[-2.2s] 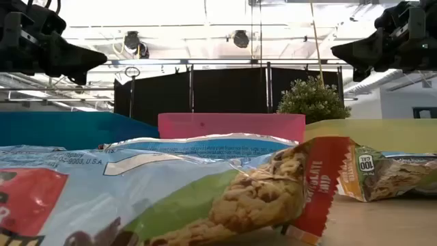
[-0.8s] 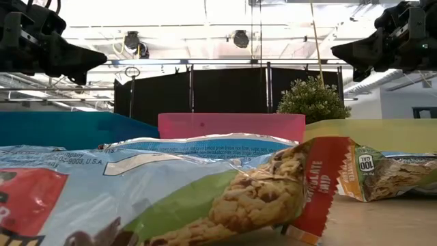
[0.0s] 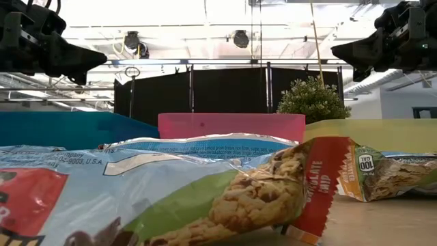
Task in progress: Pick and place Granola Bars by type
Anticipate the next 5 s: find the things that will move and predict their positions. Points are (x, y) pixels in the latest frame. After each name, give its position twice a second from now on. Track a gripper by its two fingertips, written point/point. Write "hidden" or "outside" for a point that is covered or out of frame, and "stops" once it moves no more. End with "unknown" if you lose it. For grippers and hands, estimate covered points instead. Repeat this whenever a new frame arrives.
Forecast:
robot's left gripper: (106, 59)/(104, 58) (106, 59)/(104, 58) (106, 59)/(104, 58) (106, 59)/(104, 58) (106, 59)/(104, 58) (106, 56)/(104, 55) (100, 46)/(97, 44) (114, 48)/(112, 47) (118, 68)/(111, 65) (90, 82)/(42, 62) (67, 125)/(7, 112)

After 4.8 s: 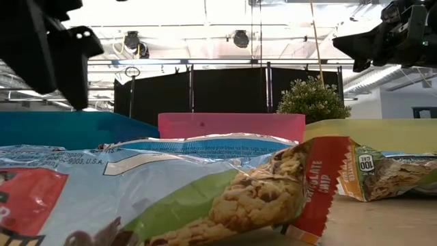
light blue granola bar: (24, 160) (24, 160) (24, 160) (28, 95) (33, 14) hidden hidden hidden hidden hidden hidden
robot's left gripper: (82, 112)/(39, 97) (72, 145)/(11, 146) (69, 186)/(6, 206) (36, 190)/(13, 194) (89, 0)/outside (102, 82)/(100, 81) (105, 143)/(102, 144) (109, 154)/(102, 156) (111, 102)/(98, 105) (109, 54)/(108, 54) (96, 51)/(96, 51)

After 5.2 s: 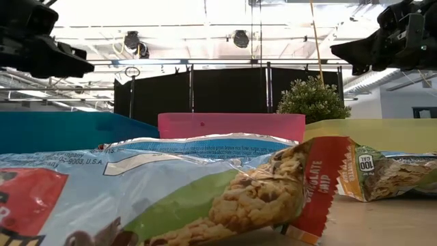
blue granola bar with orange ends: hidden hidden hidden hidden hidden hidden hidden hidden hidden (399, 2) (378, 65)
robot's left gripper: (92, 69)/(91, 69) (97, 82)/(96, 82) (97, 87)/(97, 87) (102, 78)/(100, 78) stops
robot's right gripper: (333, 63)/(333, 63) (331, 78)/(331, 78) (325, 49)/(325, 49) (340, 26)/(340, 26) outside/(422, 34) outside outside outside outside outside (350, 62)/(349, 62)

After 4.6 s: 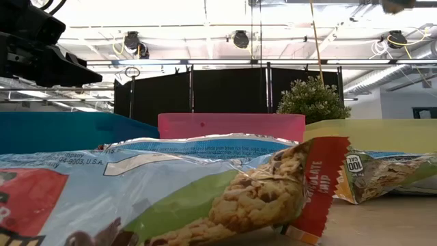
blue granola bar with orange ends: (399, 2) (373, 81) (373, 75) (362, 59) (355, 86) hidden hidden hidden hidden hidden hidden
robot's left gripper: (101, 79)/(99, 79) (101, 80)/(99, 80) (101, 80)/(99, 80) (101, 80)/(99, 79) (101, 80)/(99, 79) (101, 80)/(99, 80) (99, 86)/(97, 86) (100, 86)/(97, 86) (102, 87)/(100, 87) (106, 81)/(105, 81) (121, 25)/(120, 24)
robot's right gripper: outside (349, 73)/(348, 74) (353, 66)/(352, 66) (347, 46)/(346, 47) (336, 92)/(336, 92) (332, 145)/(331, 144) (355, 163)/(352, 162) (340, 89)/(336, 91) (324, 48)/(324, 48) (326, 64)/(326, 64) (327, 68)/(327, 68)

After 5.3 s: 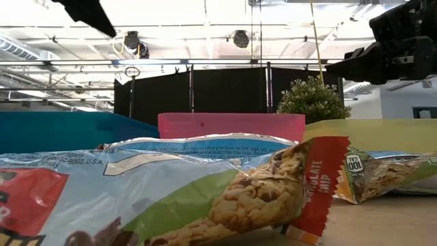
white granola bar with dark blue ends: hidden hidden hidden hidden hidden hidden hidden (5, 4) (67, 33) (73, 57) (94, 77)
robot's left gripper: (114, 37)/(114, 35) (10, 31)/outside outside outside outside outside outside outside outside (89, 33)/(86, 31) (118, 69)/(117, 68)

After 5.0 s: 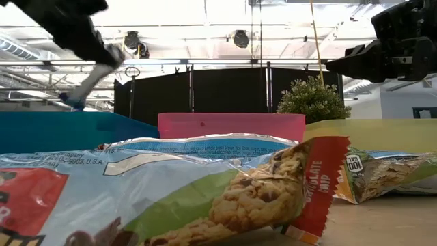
white granola bar with dark blue ends: (94, 77) (104, 122) hidden hidden hidden hidden hidden hidden hidden hidden hidden
robot's left gripper: (118, 69)/(117, 68) (118, 128)/(116, 128) (114, 145)/(113, 145) (115, 125)/(107, 124) (113, 43)/(113, 43) (107, 72)/(107, 72) (103, 77)/(102, 77) (103, 92)/(102, 92) (108, 90)/(107, 90) stops
robot's right gripper: (326, 64)/(326, 64) (326, 64)/(326, 64) (326, 64)/(326, 64) (326, 64)/(326, 64) (326, 65)/(326, 65) (326, 65)/(326, 65) (326, 65)/(326, 65) (310, 51)/(310, 51) (305, 26)/(305, 26) (332, 36)/(319, 42) outside/(375, 114)

